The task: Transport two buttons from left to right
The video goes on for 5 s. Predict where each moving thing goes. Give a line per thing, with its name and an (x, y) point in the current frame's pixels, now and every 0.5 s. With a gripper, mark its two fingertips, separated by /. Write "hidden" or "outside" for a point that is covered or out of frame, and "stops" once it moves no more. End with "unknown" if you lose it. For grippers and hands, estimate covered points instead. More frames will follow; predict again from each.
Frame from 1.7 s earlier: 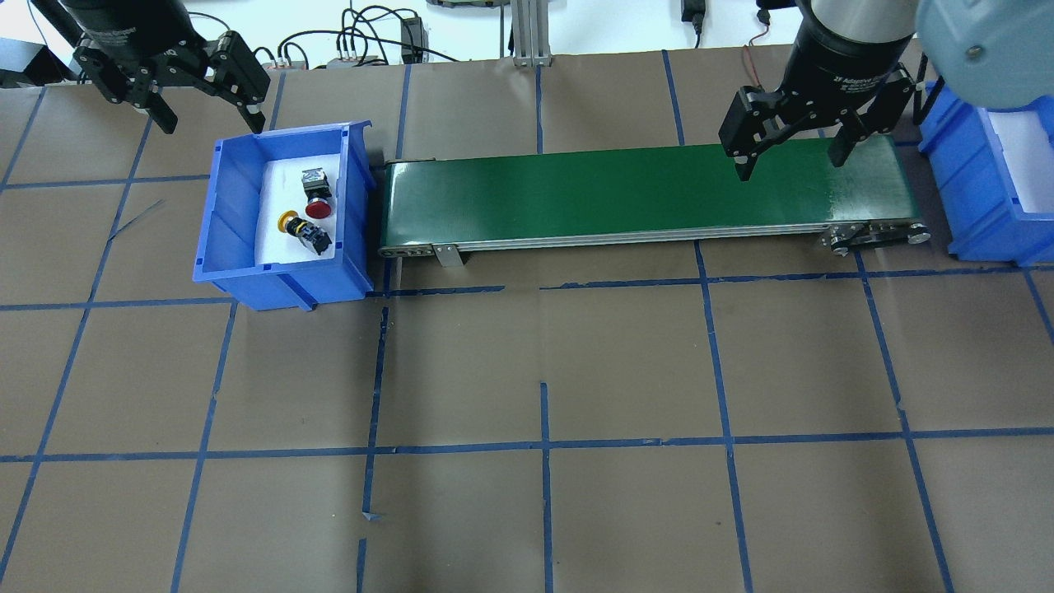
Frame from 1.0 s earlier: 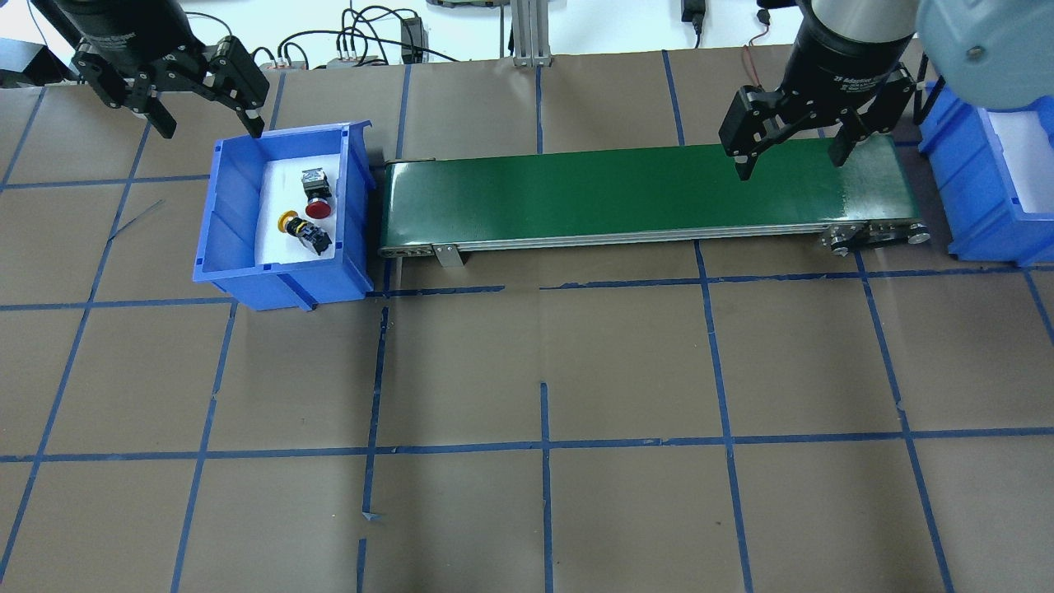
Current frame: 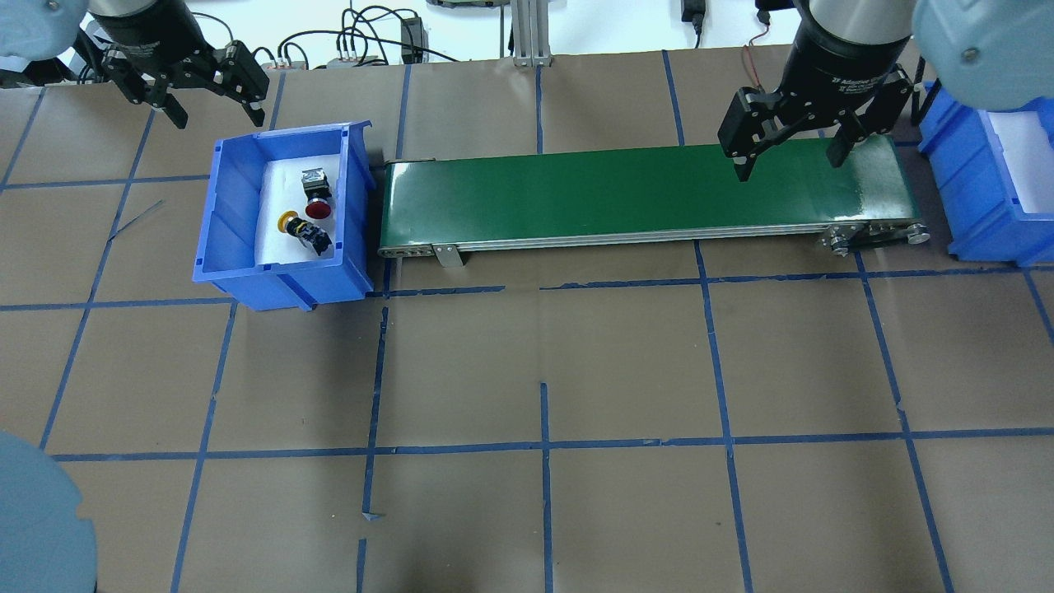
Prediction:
red push button: (316, 193) (316, 193) (316, 193) (316, 193) (316, 193) (311, 189) (294, 176) (276, 164) (301, 142) (404, 152) (466, 167)
robot's left gripper: (186, 123)/(258, 121) (221, 134)/(283, 131) (256, 153)/(309, 150) (279, 173)/(324, 169) (287, 185)/(331, 180) (293, 194)/(334, 189) (297, 186)/(321, 184) (270, 163)/(297, 161) (297, 139)/(327, 135) (393, 151)/(422, 145) (454, 167)/(481, 161)

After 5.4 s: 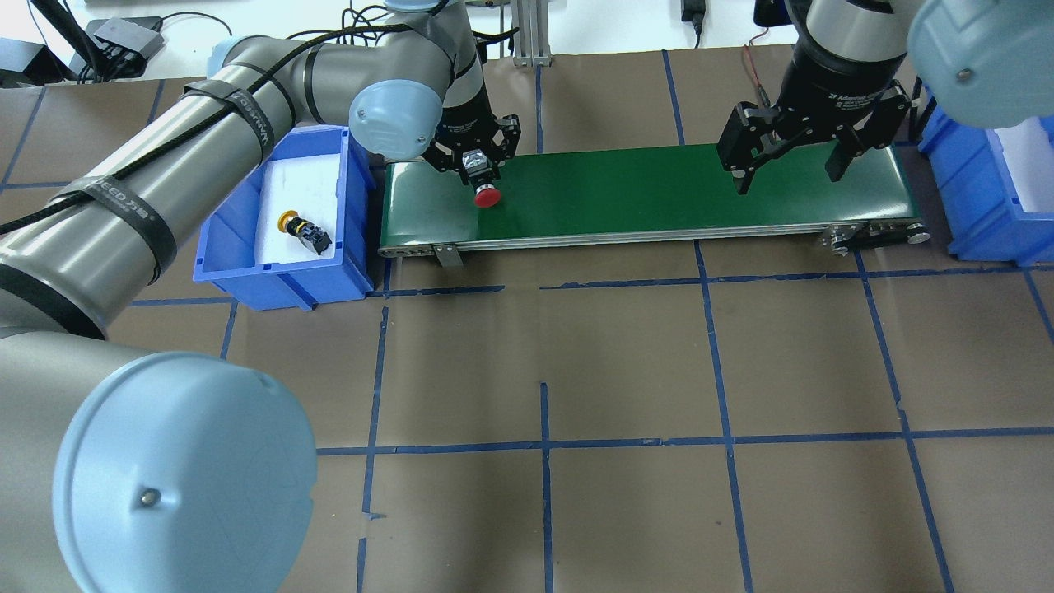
red push button: (481, 180) (492, 187) (501, 189) (510, 189) (517, 189) (526, 189) (534, 188) (542, 188) (550, 188) (558, 188) (565, 186)
robot's left gripper: (467, 178)/(494, 172) (444, 170)/(495, 159) (323, 134)/(384, 120) (228, 126)/(289, 122) (220, 137)/(280, 140) (230, 137)/(280, 157) (233, 142)/(262, 182) (248, 159)/(267, 200) (259, 177)/(269, 221) (274, 197)/(279, 243) (286, 205)/(286, 252)
robot's right gripper: (742, 188)/(827, 177) (742, 189)/(827, 177) (741, 189)/(826, 178) (741, 189)/(826, 178) (742, 190)/(827, 178) (742, 190)/(826, 178) (742, 190)/(827, 178) (742, 190)/(827, 178) (741, 190)/(826, 179) (736, 193)/(820, 184) (703, 168)/(781, 167)

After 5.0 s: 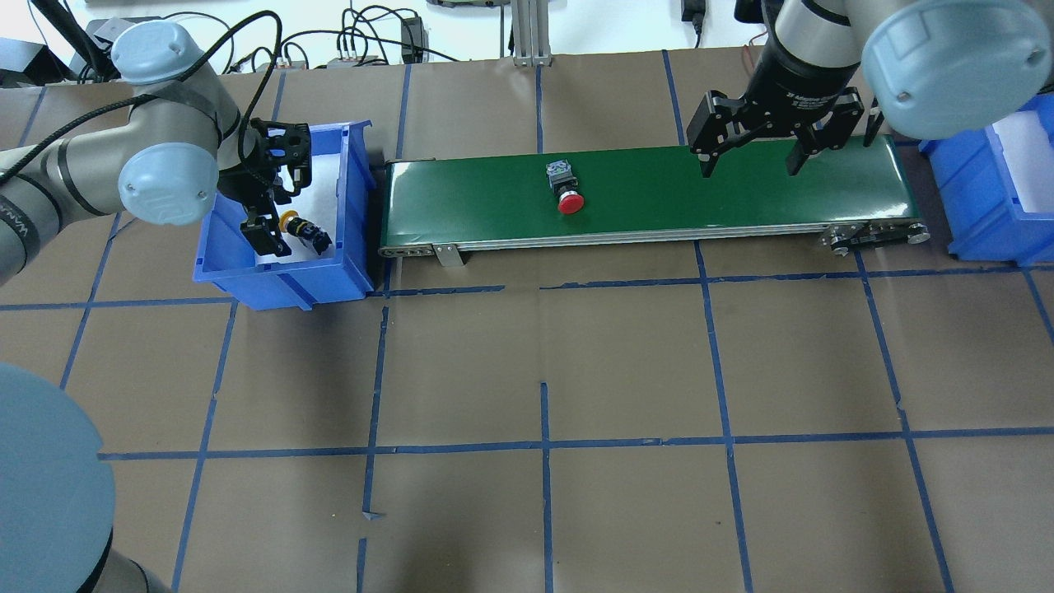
red push button: (565, 186) (574, 186) (582, 186) (589, 186) (597, 185) (605, 184) (612, 184) (619, 184) (627, 184) (635, 184) (642, 185)
yellow push button: (303, 232) (303, 232) (303, 232) (303, 232) (303, 232) (303, 232) (303, 232) (303, 232) (302, 226) (300, 216) (297, 205)
robot's left gripper: (285, 205)/(286, 252) (295, 203)/(294, 251) (297, 199)/(296, 248) (299, 197)/(298, 245) (301, 198)/(301, 245) (303, 201)/(303, 248) (308, 205)/(307, 252) (308, 205)/(308, 251) (313, 211)/(313, 244) (314, 215)/(314, 232) (306, 198)/(307, 216)
robot's right gripper: (706, 170)/(784, 169) (663, 136)/(731, 133) (627, 130)/(689, 124) (594, 145)/(653, 138) (576, 154)/(633, 147) (574, 157)/(628, 151) (590, 161)/(614, 158) (616, 152)/(616, 151) (623, 147)/(643, 145) (597, 164)/(651, 157) (600, 182)/(649, 171)

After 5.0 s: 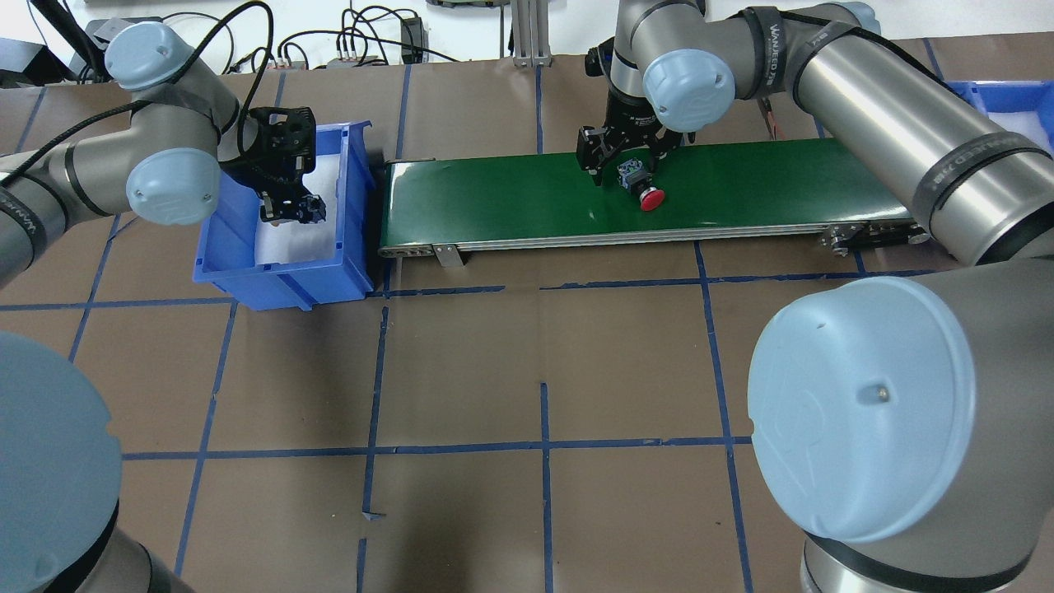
red push button: (642, 184) (644, 187) (653, 184) (661, 183) (669, 182) (676, 181) (684, 181) (719, 171) (768, 156) (817, 141) (920, 133)
yellow push button: (298, 206) (279, 187) (267, 175) (312, 176) (358, 177) (388, 184) (406, 195) (416, 199) (423, 199) (430, 199) (437, 199)
robot's left gripper: (307, 200)/(308, 217) (289, 179)/(291, 198) (274, 161)/(281, 180) (300, 152)/(316, 166) (353, 150)/(373, 157) (401, 164)/(421, 169) (406, 181)/(426, 186) (412, 179)/(431, 182) (412, 171)/(432, 174) (415, 173)/(434, 176) (401, 172)/(446, 178)
robot's right gripper: (600, 182)/(649, 171) (620, 176)/(643, 170) (658, 154)/(659, 154) (658, 159)/(679, 154) (642, 166)/(693, 152) (642, 169)/(692, 155) (646, 172)/(690, 160) (659, 173)/(688, 164) (681, 160)/(703, 153) (756, 129)/(780, 123) (898, 116)/(925, 112)

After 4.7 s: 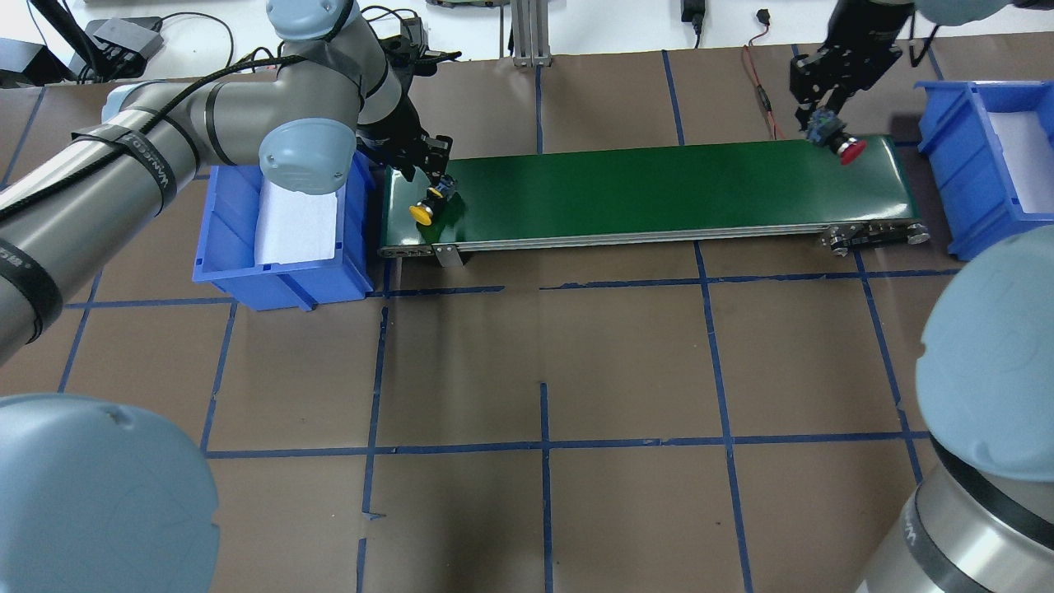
red push button: (835, 135) (971, 131) (1044, 117) (1048, 123) (1046, 142) (1043, 164) (1041, 186) (1039, 191) stops
yellow push button: (433, 199) (439, 198) (448, 196) (456, 196) (464, 196) (472, 195) (480, 194) (488, 194) (497, 194) (505, 194) (515, 193)
robot's left gripper: (414, 175)/(436, 178) (392, 165)/(447, 173) (364, 138)/(427, 147) (304, 142)/(377, 149) (264, 147)/(342, 152) (259, 166)/(339, 168) (236, 185)/(319, 191) (226, 180)/(310, 184) (227, 191)/(311, 195) stops
robot's right gripper: (809, 121)/(834, 116) (951, 114)/(978, 110) (1030, 100)/outside (1024, 104)/(1050, 100) (1020, 132)/(1042, 128) (1015, 159)/(1036, 157) (1011, 173)/(1032, 170) (1014, 179)/(1035, 176) (1012, 180)/(1039, 177) (1027, 164)/outside (1018, 99)/outside

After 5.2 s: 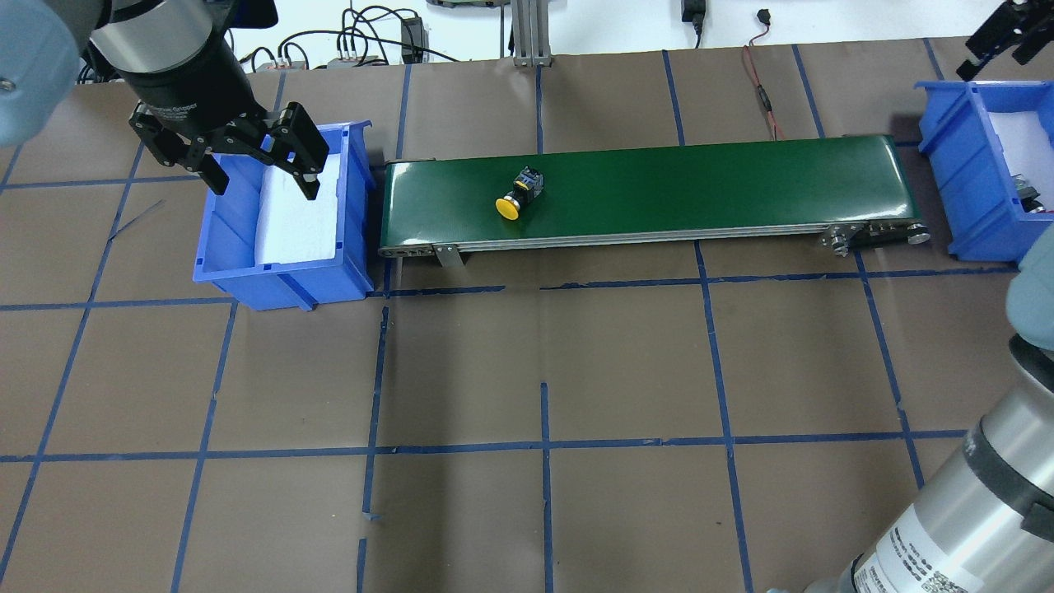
yellow push button: (519, 193) (528, 193) (536, 192) (545, 191) (554, 191) (562, 190) (571, 189) (578, 189) (586, 189) (595, 189) (604, 188)
robot's left gripper: (229, 189)/(312, 193) (231, 191)/(314, 194) (232, 191)/(315, 195) (233, 190)/(315, 194) (235, 192)/(317, 196) (243, 194)/(324, 198) (248, 195)/(328, 199) stops
robot's right gripper: (962, 76)/(1011, 62) (894, 90)/(942, 74) (799, 96)/(857, 89) (727, 107)/(793, 114) (681, 102)/(745, 120) (650, 109)/(711, 126) (635, 119)/(693, 134) (617, 133)/(674, 147) (613, 149)/(668, 163) (604, 159)/(659, 172) (603, 168)/(658, 180)

